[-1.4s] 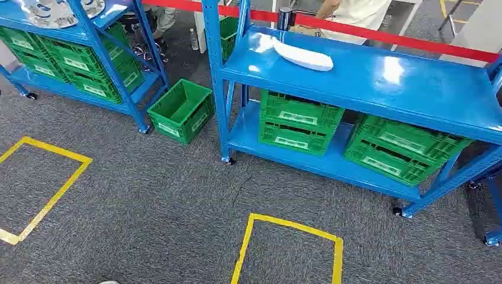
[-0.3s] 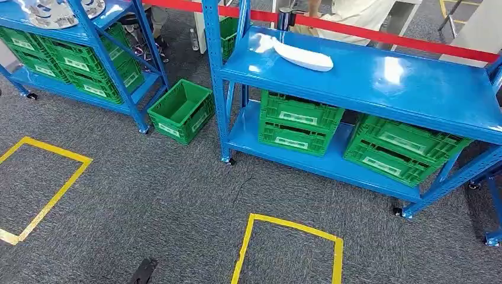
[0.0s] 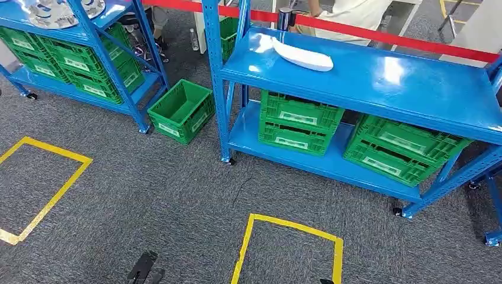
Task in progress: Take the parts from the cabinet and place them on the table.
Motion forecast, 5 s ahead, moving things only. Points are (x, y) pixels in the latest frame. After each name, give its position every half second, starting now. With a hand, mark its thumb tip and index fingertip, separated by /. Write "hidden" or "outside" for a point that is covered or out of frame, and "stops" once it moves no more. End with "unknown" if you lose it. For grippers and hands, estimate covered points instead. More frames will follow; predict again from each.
white curved plastic part: (304, 56) (304, 56) (305, 56) (301, 56) (296, 56) (299, 57) (297, 57) (299, 58) (295, 58) (297, 64) (291, 70)
left robot hand: outside outside (91, 270)/(231, 249) (90, 273)/(232, 256) (89, 279)/(233, 265) (90, 281)/(231, 267) (85, 280)/(228, 266) (79, 280)/(226, 265) stops

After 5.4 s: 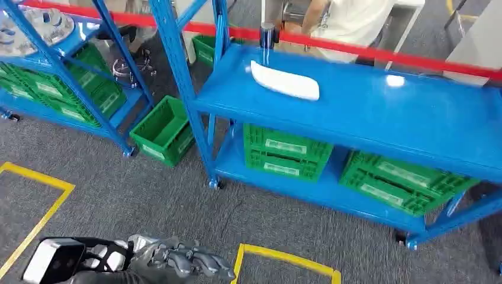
white curved plastic part: (285, 82) (279, 104) (275, 127) (276, 135) (269, 134) (258, 134) (241, 135) (233, 136) (230, 137) (217, 137) (215, 140)
left robot hand: (75, 279)/(226, 266) (78, 282)/(227, 268) (76, 282)/(228, 271) (77, 282)/(226, 269) (78, 279)/(226, 264) (79, 277)/(225, 259) (78, 274)/(223, 255) (76, 271)/(222, 251) (75, 269)/(221, 249) (79, 268)/(225, 247) (74, 267)/(223, 244)

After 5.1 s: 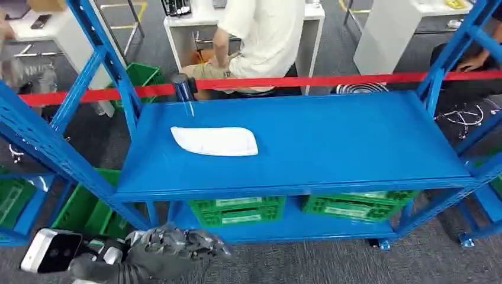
white curved plastic part: (216, 141) (202, 144) (199, 145) (196, 146) (205, 145) (213, 145) stops
left robot hand: (72, 267)/(222, 244) (74, 268)/(223, 244) (69, 269)/(219, 240) (64, 270)/(216, 236) (64, 271)/(213, 235) (173, 280)/(244, 187) (208, 243)/(219, 154) (226, 212)/(205, 142) (203, 190)/(195, 144) (188, 191)/(191, 151) (198, 189)/(202, 148)

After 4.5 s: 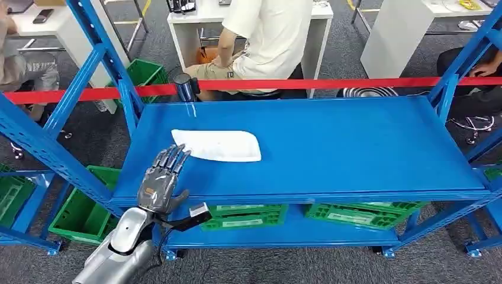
white curved plastic part: (218, 145) (215, 145) (213, 144) (207, 145) (211, 145) (213, 145) (214, 145) (214, 150) (211, 158) (207, 164) (211, 166)
left robot hand: (188, 191)/(191, 151) (198, 189)/(202, 148) (208, 187)/(213, 144) (225, 190)/(227, 141) (231, 192)/(231, 141) (215, 201)/(227, 139) (184, 217)/(218, 135) (163, 231)/(215, 142) (147, 245)/(216, 155) (137, 255)/(215, 161) (141, 266)/(216, 164)

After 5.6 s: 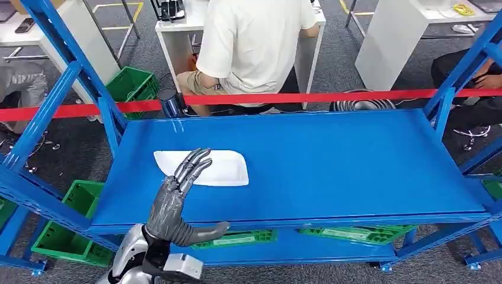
white curved plastic part: (203, 167) (218, 167) (215, 168) (211, 168) (212, 170) (218, 175) (224, 178) (224, 179) (210, 195) (198, 207) (182, 206)
left robot hand: (228, 225)/(212, 160) (221, 208)/(224, 163) (211, 202)/(217, 168) (201, 196)/(210, 173) (198, 194)/(206, 177) (205, 198)/(204, 180) (208, 205)/(199, 184) (195, 224)/(185, 195) (180, 241)/(170, 208) (170, 253)/(161, 217) (162, 259)/(154, 222)

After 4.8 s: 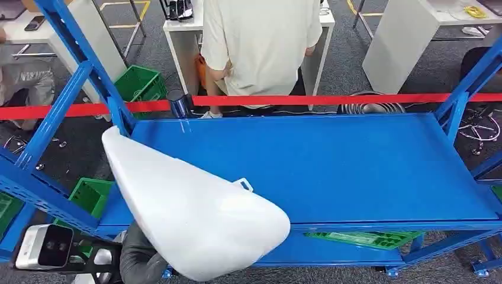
white curved plastic part: (195, 207) (163, 206) (154, 210) (156, 223) (158, 235) (179, 225) (200, 219) (211, 216) (221, 213) (230, 210) (233, 213)
left robot hand: (169, 255)/(161, 219) (151, 264)/(143, 227) (147, 275)/(137, 237) outside outside (179, 275)/(162, 236) (178, 262)/(167, 224) (182, 256)/(173, 218) (187, 253)/(178, 214) (193, 250)/(183, 210) (193, 253)/(183, 212)

